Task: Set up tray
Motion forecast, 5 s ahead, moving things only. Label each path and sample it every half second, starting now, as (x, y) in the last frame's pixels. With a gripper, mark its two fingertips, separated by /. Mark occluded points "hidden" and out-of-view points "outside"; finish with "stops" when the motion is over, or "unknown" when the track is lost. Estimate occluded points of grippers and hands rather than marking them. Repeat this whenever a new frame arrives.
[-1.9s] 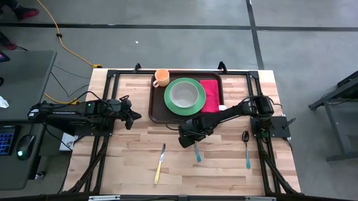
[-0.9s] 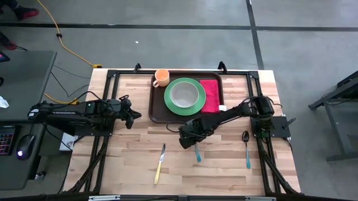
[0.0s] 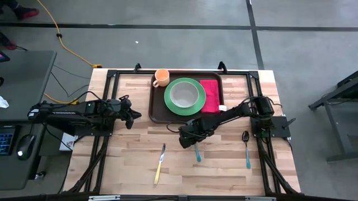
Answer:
fork with teal handle: (196, 146) (196, 146) (197, 145) (200, 144) (206, 143) (209, 148) (212, 150) (214, 147) (217, 136) (217, 120) (217, 108)
robot's right gripper: (192, 140)/(195, 139) (194, 139)/(196, 139) (196, 139)/(197, 138) (199, 138)/(200, 138) (205, 138)/(205, 138) (208, 145)/(208, 145) (209, 145)/(209, 145) (211, 141)/(211, 141) (215, 130)/(215, 130) (215, 115)/(215, 115) (216, 102)/(217, 102)

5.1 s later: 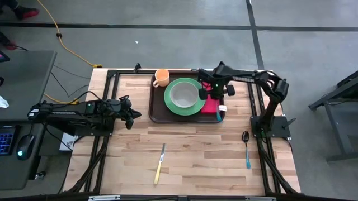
fork with teal handle: (216, 106) (213, 100) (210, 95) stops
robot's right gripper: (215, 100)/(215, 100) (211, 94)/(211, 94) (209, 91)/(209, 91) (210, 90)/(210, 90) (208, 91)/(208, 91) (208, 91)/(208, 91) (207, 92)/(207, 92) stops

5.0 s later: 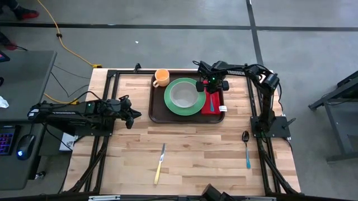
robot's right gripper: (209, 94)/(209, 94) (208, 93)/(211, 93) (209, 89)/(212, 89) (215, 92)/(218, 92) (220, 102)/(223, 101) (228, 106)/(231, 105) (235, 116)/(237, 115) (241, 132)/(244, 131) (246, 139)/(249, 139) (242, 148)/(245, 148) (243, 150)/(246, 150)

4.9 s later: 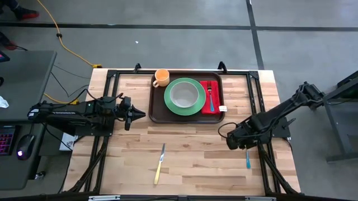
robot's right gripper: (242, 150)/(246, 150) (243, 149)/(247, 149) (244, 148)/(247, 148) (247, 150)/(250, 149) (251, 147)/(254, 146) (253, 142)/(256, 141) (255, 137)/(258, 137) (253, 139)/(256, 138) (247, 149)/(249, 148) (245, 152)/(248, 151) (243, 149)/(246, 149)

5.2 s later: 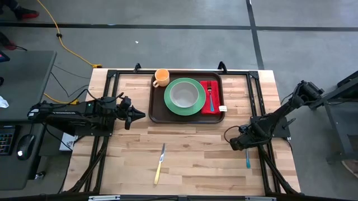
spoon with teal handle: (247, 149) (247, 149) (246, 148) (243, 147) (237, 143) (230, 136) (222, 125) (216, 114) (213, 104) (211, 94) (210, 92)
robot's right gripper: (243, 149)/(246, 148) (244, 147)/(245, 146) (245, 147)/(245, 147) (241, 147)/(241, 147) (234, 142)/(234, 142) (229, 135)/(229, 135) (219, 123)/(219, 123) (214, 111)/(214, 111) (210, 107)/(210, 107) (209, 92)/(209, 92) (205, 92)/(205, 92)

